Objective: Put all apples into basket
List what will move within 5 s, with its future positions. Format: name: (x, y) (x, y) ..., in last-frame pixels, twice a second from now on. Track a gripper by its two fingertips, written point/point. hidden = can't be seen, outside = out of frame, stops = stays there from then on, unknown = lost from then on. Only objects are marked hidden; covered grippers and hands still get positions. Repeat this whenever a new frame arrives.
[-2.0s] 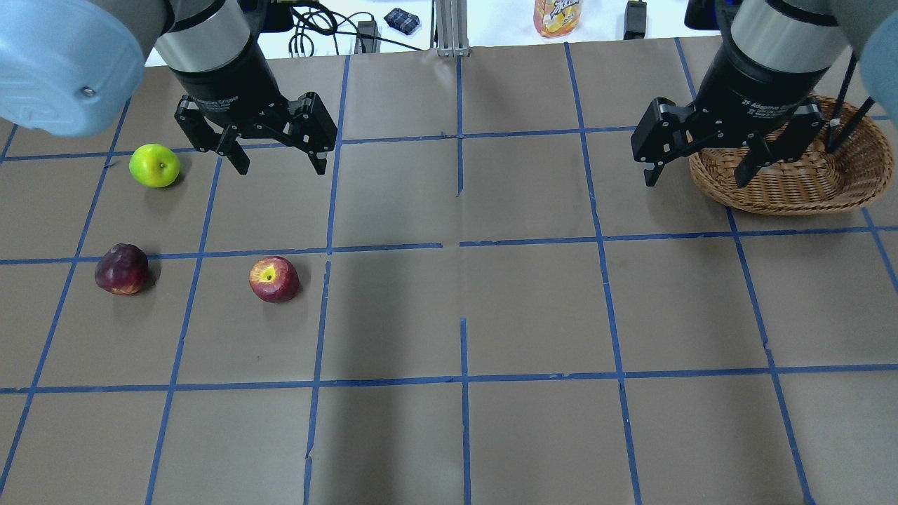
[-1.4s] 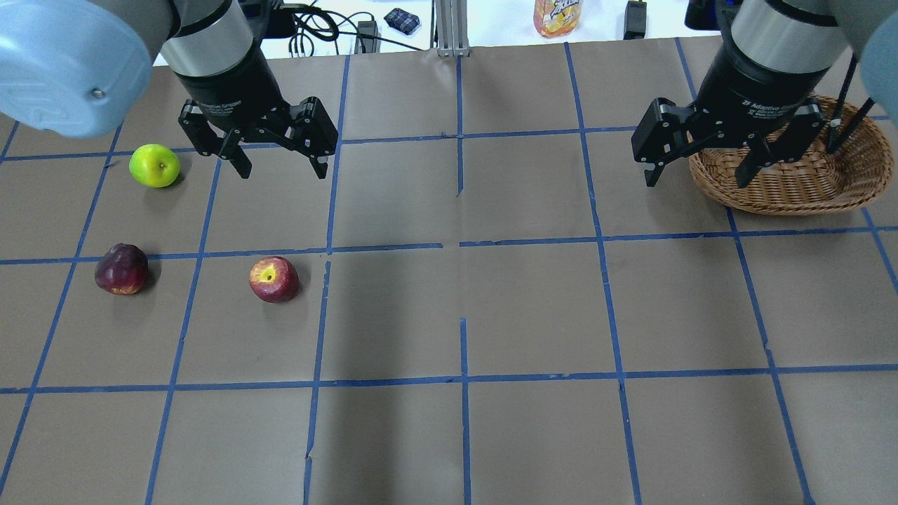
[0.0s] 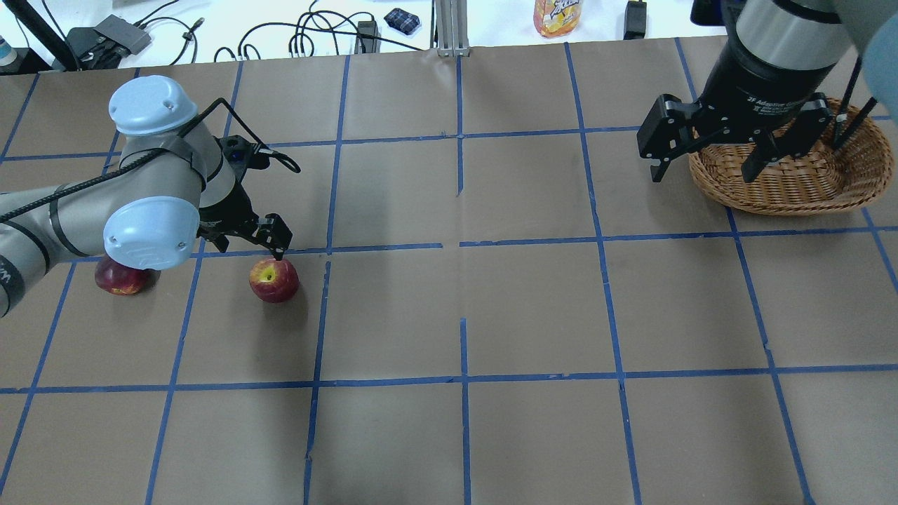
red apple: (274, 279) (274, 279) (274, 279) (276, 279) (355, 265) (431, 266) (464, 268) stops
robot's left gripper: (229, 247)/(280, 254) (239, 259)/(288, 263) (248, 266)/(296, 270) (258, 275)/(301, 278) (319, 267)/(359, 264) (423, 264)/(464, 259) (441, 258)/(487, 253) (356, 211)/(407, 212) (173, 200)/(220, 208) (113, 221)/(157, 229) (99, 243)/(143, 247)
robot's right gripper: (657, 176)/(740, 177) (655, 166)/(738, 167) (655, 165)/(738, 166) (658, 163)/(742, 164) (659, 166)/(744, 167) (659, 168)/(744, 170) (659, 168)/(743, 170) (645, 184)/(723, 187) (573, 190)/(637, 205) (480, 214)/(536, 232) (454, 242)/(506, 258)

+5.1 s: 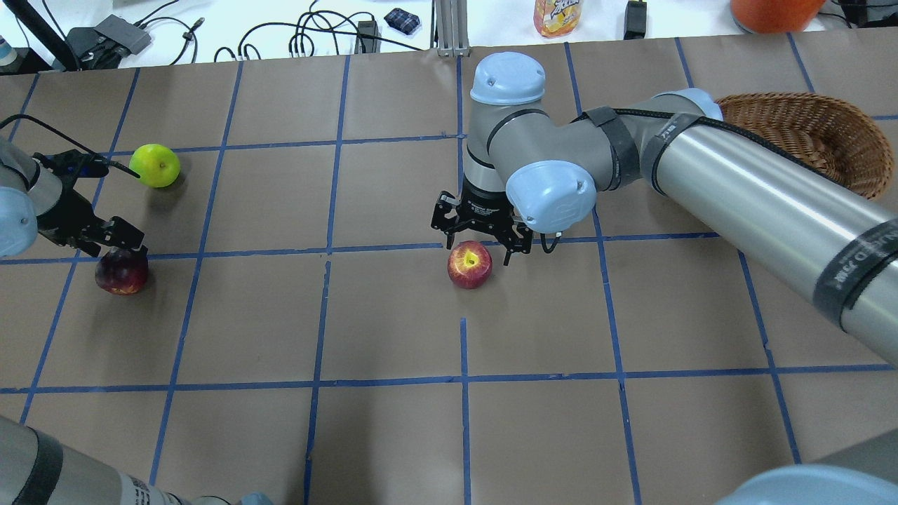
red apple: (470, 264) (470, 264) (470, 264) (475, 254) (567, 196) (690, 149) (782, 144) (793, 147) (786, 147) (779, 147) (775, 147)
dark red apple: (122, 269) (123, 268) (125, 267) (149, 236) (237, 212) (347, 212) (433, 238) (454, 247) (457, 246) stops
robot's left gripper: (100, 252)/(144, 254) (110, 273)/(154, 271) (112, 274)/(151, 273) (124, 245)/(164, 246) (203, 201)/(244, 208) (334, 212)/(378, 214) (416, 245)/(460, 244) (433, 249)/(479, 247) (395, 206)/(445, 206) (223, 177)/(269, 181) (144, 151)/(180, 166)
robot's right gripper: (453, 246)/(505, 261) (450, 254)/(499, 268) (447, 259)/(494, 274) (456, 251)/(494, 266) (524, 193)/(567, 208) (673, 133)/(722, 141) (771, 146)/(820, 148) (772, 147)/(817, 148) (768, 145)/(812, 146) (761, 144)/(816, 146) (681, 124)/(738, 135)

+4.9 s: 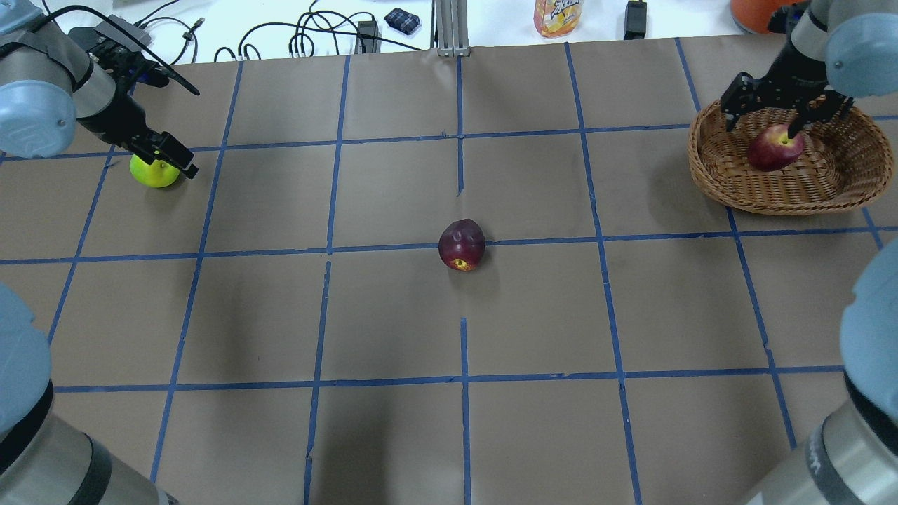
dark red apple: (462, 244) (462, 244) (462, 244) (462, 244) (461, 246) (474, 226) (500, 194) (647, 140) (810, 127) (867, 139) (845, 151)
green apple: (154, 166) (154, 166) (154, 166) (154, 166) (156, 166) (197, 172) (258, 182) (362, 196) (470, 235) (476, 225) (458, 219)
robot's left gripper: (153, 160)/(192, 173) (129, 145)/(162, 159) (128, 153)/(158, 164) (142, 158)/(170, 167) (150, 166)/(172, 171) (184, 162)/(209, 162) (247, 187)/(276, 179) (351, 201)/(387, 193) (455, 239)/(494, 235) (455, 223)/(493, 219) (437, 221)/(479, 217)
robot's right gripper: (724, 127)/(781, 134) (548, 143)/(600, 163) (455, 192)/(502, 216) (437, 220)/(483, 241) (441, 242)/(485, 262) (432, 236)/(469, 257) (481, 192)/(521, 210) (624, 142)/(675, 152) (783, 136)/(839, 134) (830, 148)/(882, 142) (817, 156)/(866, 151)

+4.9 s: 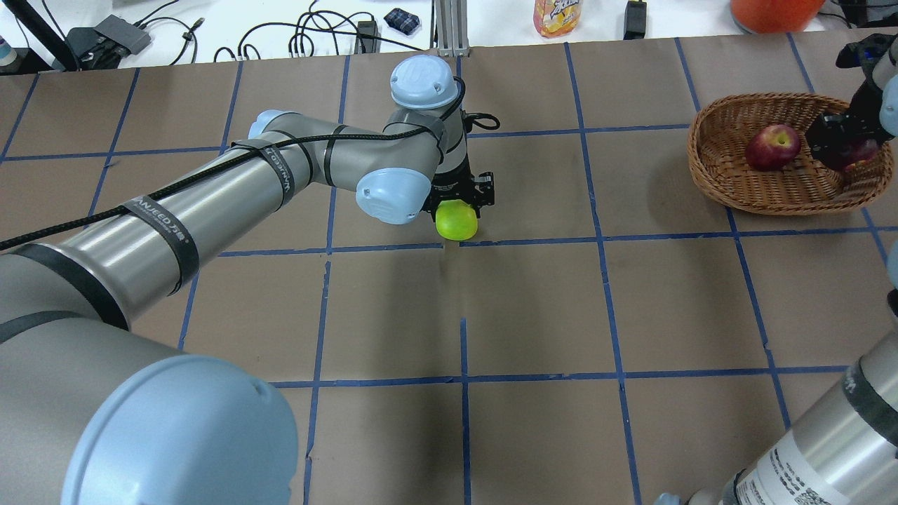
dark red apple: (850, 149) (831, 158) (828, 159) (828, 159) (828, 159) hidden (828, 159) stops
green apple: (456, 219) (462, 220) (463, 220) (463, 220) (463, 220) (463, 220) (463, 220) (463, 222) (478, 196) (588, 143) (709, 128)
robot's left gripper: (438, 218)/(476, 214) (440, 212)/(489, 206) (417, 187)/(476, 182) (310, 162)/(377, 161) (217, 152)/(286, 154) (196, 151)/(265, 154) (197, 151)/(266, 153) (199, 152)/(268, 154) stops
robot's right gripper: (819, 154)/(868, 148) (816, 155)/(873, 149) (813, 145)/(874, 141) (668, 127)/(727, 135) (522, 155)/(578, 162) (457, 175)/(508, 177) (437, 205)/(486, 205) (437, 225)/(485, 223) (450, 211)/(488, 209) (559, 132)/(603, 137) (712, 125)/(757, 129)

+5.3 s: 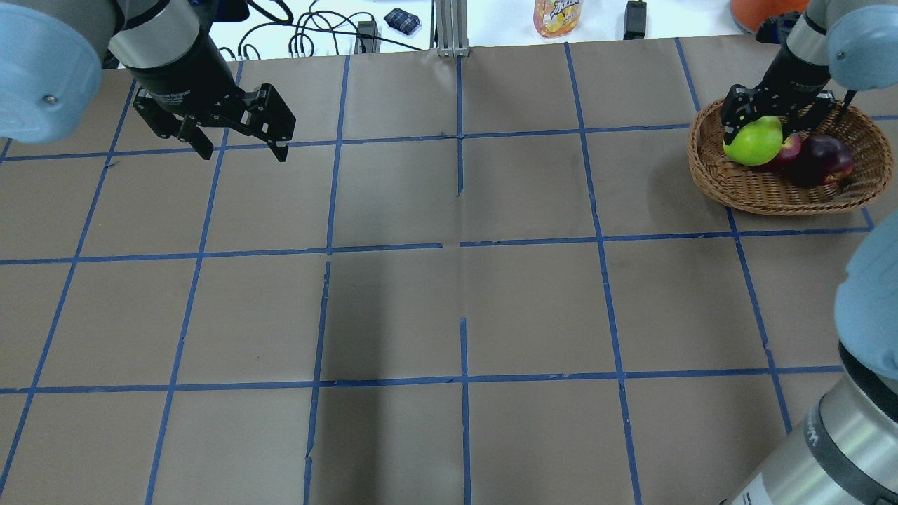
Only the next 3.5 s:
green apple: (754, 140) (740, 157) (734, 164) stops
robot's right gripper: (729, 140)/(773, 144) (735, 150)/(779, 153) (750, 133)/(807, 138) (756, 124)/(829, 130) (726, 155)/(813, 157) (706, 182)/(791, 185) (663, 214)/(747, 213) (642, 215)/(723, 213)

